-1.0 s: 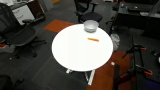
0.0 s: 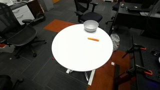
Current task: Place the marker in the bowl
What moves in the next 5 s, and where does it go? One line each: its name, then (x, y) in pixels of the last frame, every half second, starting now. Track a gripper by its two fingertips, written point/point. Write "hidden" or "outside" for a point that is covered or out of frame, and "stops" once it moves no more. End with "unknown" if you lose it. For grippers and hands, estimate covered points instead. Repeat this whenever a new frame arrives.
gripper: (135, 0)/(145, 6) (111, 16)/(114, 23) (104, 24)/(105, 31) (100, 26)/(101, 32) (97, 28)/(96, 33) (96, 32)/(95, 37) (94, 33)/(93, 37) (94, 33)/(92, 38) (93, 34)/(91, 39) (93, 35)/(91, 40) (93, 37)/(92, 40)

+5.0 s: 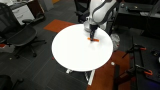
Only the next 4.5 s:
orange marker: (93, 40) (93, 39) (91, 37) (88, 25) (92, 17) (93, 16) (93, 16) (92, 20) (90, 26) (90, 28)
gripper: (93, 37)/(92, 40) (92, 38)/(92, 39) (90, 36)/(89, 37) (87, 24)/(86, 25) (91, 15)/(90, 16) (94, 15)/(93, 15) (93, 15)/(91, 16) (92, 19)/(91, 20) (92, 20)/(89, 21) (93, 18)/(88, 21)

